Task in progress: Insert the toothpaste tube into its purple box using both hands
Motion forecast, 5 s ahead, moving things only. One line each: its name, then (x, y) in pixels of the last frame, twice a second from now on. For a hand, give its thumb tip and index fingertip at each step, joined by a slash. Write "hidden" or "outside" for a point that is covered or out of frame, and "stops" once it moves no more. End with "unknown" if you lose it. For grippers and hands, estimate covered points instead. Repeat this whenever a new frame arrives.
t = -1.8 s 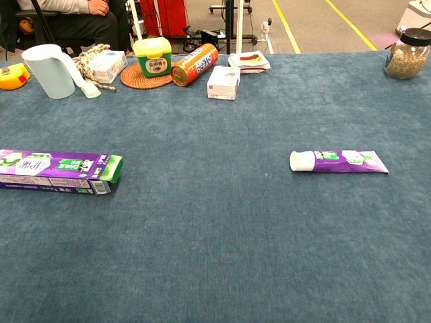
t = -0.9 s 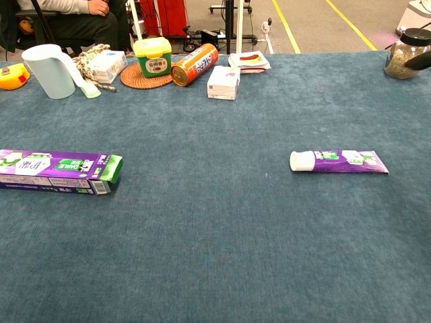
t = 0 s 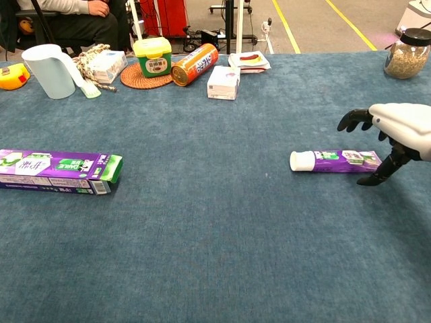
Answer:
purple toothpaste tube: (339, 161) (339, 161) (338, 161) (337, 159) (332, 152) (323, 142) (327, 135) (329, 134) (333, 133) (335, 132) (330, 127)
purple toothpaste box: (50, 172) (50, 172) (50, 172) (50, 172) (50, 172) (50, 172) (50, 172) (50, 172) (49, 172) (53, 164) (78, 128)
left robot hand: outside outside outside outside outside outside (0, 155)/(41, 88) (7, 181)/(63, 112) (24, 185)/(64, 134) (43, 182)/(72, 144) (69, 146)/(100, 106)
right robot hand: (358, 182)/(339, 129) (346, 181)/(333, 139) (335, 175)/(327, 145) (329, 168)/(324, 147) (324, 160)/(319, 141) (316, 151)/(308, 132) (319, 143)/(311, 124) (321, 142)/(315, 123) (325, 142)/(318, 122) (327, 141)/(319, 121) (320, 135)/(313, 116)

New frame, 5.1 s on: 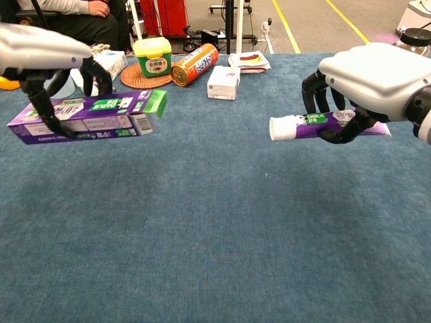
purple toothpaste tube: (328, 125) (322, 118) (327, 108) (322, 112) (318, 113) (314, 109) (309, 112) (306, 114) (305, 116) (306, 116) (311, 109)
purple toothpaste box: (84, 118) (129, 97) (156, 110) (168, 105) (175, 104) (181, 105) (187, 107) (195, 109) (202, 111) (208, 115) (213, 121)
left robot hand: (75, 136)/(106, 96) (119, 114)/(152, 75) (145, 128)/(176, 88) (157, 123)/(186, 83) (164, 123)/(192, 82) (169, 125)/(196, 85) (179, 125)/(204, 85) (192, 128)/(217, 87) (202, 130)/(226, 88) (209, 134)/(231, 92) (214, 140)/(232, 98)
right robot hand: (318, 133)/(312, 114) (312, 127)/(305, 106) (316, 115)/(310, 94) (310, 120)/(304, 98) (305, 121)/(300, 99) (300, 117)/(294, 95) (293, 120)/(287, 98) (289, 121)/(284, 99) (288, 123)/(283, 101) (290, 127)/(282, 101) (293, 124)/(279, 95)

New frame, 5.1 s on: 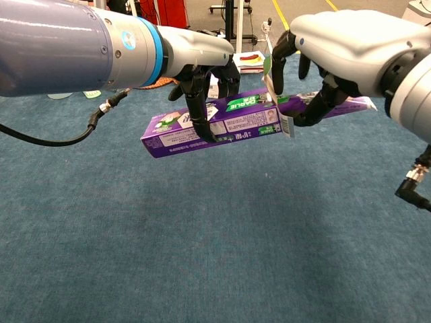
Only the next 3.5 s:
purple toothpaste tube: (312, 107) (305, 132) (325, 80) hidden hidden hidden hidden hidden
purple toothpaste box: (214, 122) (221, 112) (220, 83) (200, 32) (157, 22) (155, 65) (142, 114) (161, 132)
left robot hand: (215, 141)/(232, 98) (217, 131)/(229, 90) (215, 104)/(222, 61) (199, 41)/(189, 6) (162, 21)/(149, 6) (150, 88)/(160, 41) (132, 123)/(149, 80) (125, 112)/(157, 40)
right robot hand: (292, 121)/(278, 94) (315, 41)/(320, 0) outside outside outside outside outside outside

